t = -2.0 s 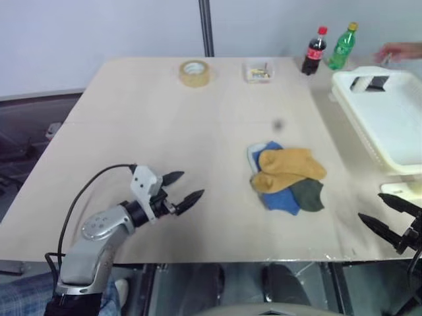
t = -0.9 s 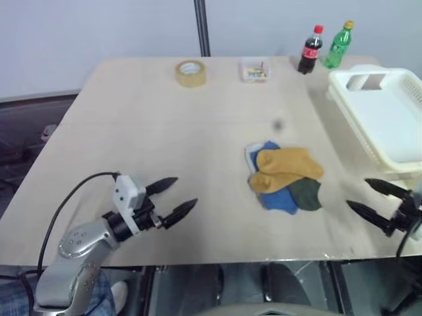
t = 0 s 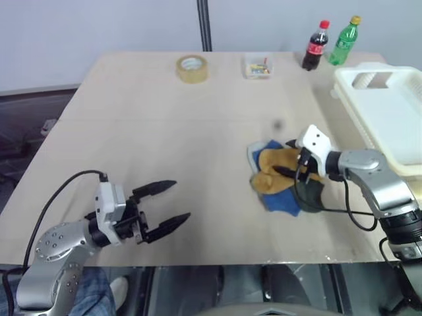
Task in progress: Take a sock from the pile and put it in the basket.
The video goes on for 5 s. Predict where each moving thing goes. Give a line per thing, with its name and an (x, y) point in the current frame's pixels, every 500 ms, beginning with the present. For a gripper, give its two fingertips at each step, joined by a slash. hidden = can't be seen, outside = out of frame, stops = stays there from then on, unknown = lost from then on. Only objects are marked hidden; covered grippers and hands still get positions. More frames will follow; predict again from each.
mustard yellow sock: (292, 163) (291, 161) (255, 168) (195, 185) (197, 185) stops
mustard yellow sock: (282, 174) (281, 173) (279, 173) (279, 171) (279, 171) (279, 171) (278, 171) (279, 171) (279, 171) (277, 171) (268, 167)
left gripper: (177, 182)/(191, 213) (175, 184)/(190, 214) (171, 185)/(186, 215) (160, 188)/(177, 218) (161, 188)/(178, 219) (164, 185)/(180, 216) (167, 182)/(182, 213) (170, 184)/(184, 216) stops
right gripper: (272, 167)/(286, 143) (276, 157)/(279, 154) (239, 166)/(243, 161) (180, 183)/(185, 172) (208, 175)/(219, 154) (245, 179)/(254, 157) (276, 186)/(283, 162) (270, 186)/(274, 170) (271, 179)/(274, 174) (264, 179)/(268, 169) (251, 168)/(255, 161)

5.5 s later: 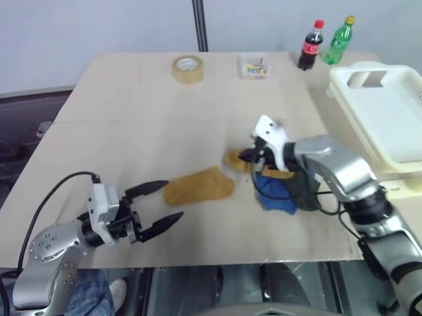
mustard yellow sock: (259, 164) (200, 155) (187, 156) (185, 154) (184, 154) (184, 154) (187, 155) (187, 155) (189, 157) (198, 176) (199, 182)
left gripper: (169, 181)/(184, 212) (160, 182)/(176, 211) (158, 182)/(174, 211) (151, 162)/(170, 181) (149, 155)/(167, 166) (156, 162)/(165, 165) (159, 165)/(167, 167) (161, 166)/(169, 168) (166, 171)/(174, 172) (166, 189)/(179, 192) (168, 195)/(180, 196)
right gripper: (238, 157)/(241, 153) (181, 149)/(184, 145) (164, 137)/(169, 127) (204, 143)/(211, 134) (226, 146)/(234, 138) (221, 149)/(228, 141) (212, 160)/(219, 153) (207, 157)/(210, 154) (212, 154)/(215, 151) (229, 171)/(233, 168) (230, 178)/(233, 175)

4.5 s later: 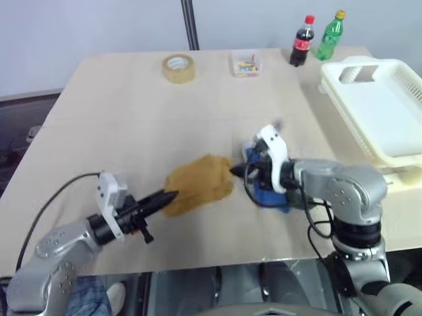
mustard yellow sock: (196, 188) (198, 188) (198, 188) (198, 188) (197, 187) (197, 186) (198, 185) (200, 185) (204, 185) (207, 186) (210, 184)
mustard yellow sock: (198, 176) (199, 182) (199, 186) (200, 186) (198, 185) (197, 185) (198, 184) (200, 184) (204, 184) (207, 184) (210, 183)
left gripper: (166, 189)/(179, 192) (168, 195)/(180, 196) (168, 199)/(180, 200) (169, 200)/(181, 201) (163, 194)/(189, 204) (159, 183)/(186, 193) (154, 177)/(178, 184) (164, 187)/(177, 194) (180, 178)/(174, 192) (184, 176)/(180, 193) (191, 169)/(188, 187)
right gripper: (229, 171)/(233, 168) (230, 178)/(233, 175) (225, 181)/(229, 176) (208, 166)/(218, 149) (203, 179)/(212, 160) (201, 181)/(210, 164) (205, 182)/(214, 167) (207, 181)/(215, 166) (207, 180)/(215, 165) (202, 183)/(210, 164) (209, 186)/(215, 169)

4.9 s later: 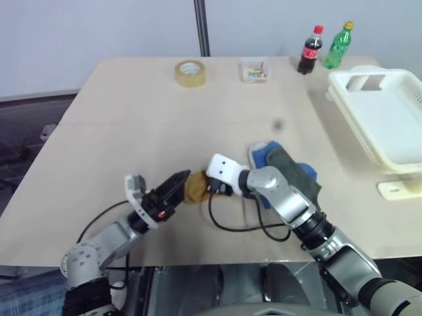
mustard yellow sock: (209, 185) (215, 180) (223, 174) (230, 173) (237, 172) (240, 171) (238, 172) stops
mustard yellow sock: (209, 184) (215, 178) (223, 172) (230, 171) (237, 170) (240, 169) (238, 171) stops
left gripper: (191, 171)/(187, 190) (195, 161)/(191, 178) (199, 149)/(196, 167) (213, 147)/(211, 163) (226, 145)/(225, 159) (231, 142)/(231, 157) stops
right gripper: (206, 188)/(211, 171) (223, 177)/(231, 161) (235, 171)/(245, 155) (233, 171)/(248, 155) (232, 172)/(251, 155) (232, 175)/(251, 156) (227, 180)/(242, 159) (221, 180)/(235, 161) (219, 179)/(230, 168) (217, 178)/(224, 175) (221, 176)/(226, 173)

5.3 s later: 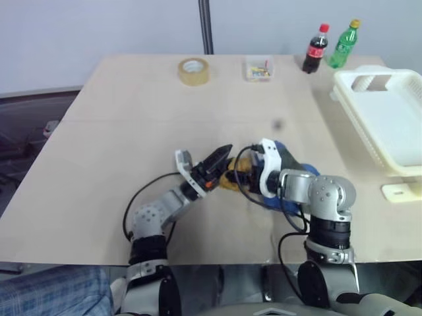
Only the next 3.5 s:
mustard yellow sock: (238, 174) (237, 176) (241, 174) (251, 166) (307, 139) (388, 117) (403, 126) (405, 124)
mustard yellow sock: (238, 173) (237, 175) (241, 173) (251, 165) (307, 137) (388, 116) (403, 124) (405, 123)
left gripper: (233, 145)/(233, 158) (233, 155)/(234, 164) (223, 163)/(230, 178) (217, 161)/(230, 188) (234, 147)/(248, 179) (254, 133)/(270, 164) (255, 133)/(270, 164) (248, 142)/(263, 171)
right gripper: (225, 175)/(228, 172) (230, 177)/(232, 174) (235, 175)/(238, 172) (246, 166)/(249, 164) (302, 138)/(305, 136) (383, 114)/(385, 110) (399, 118)/(401, 113) (370, 130)/(381, 120)

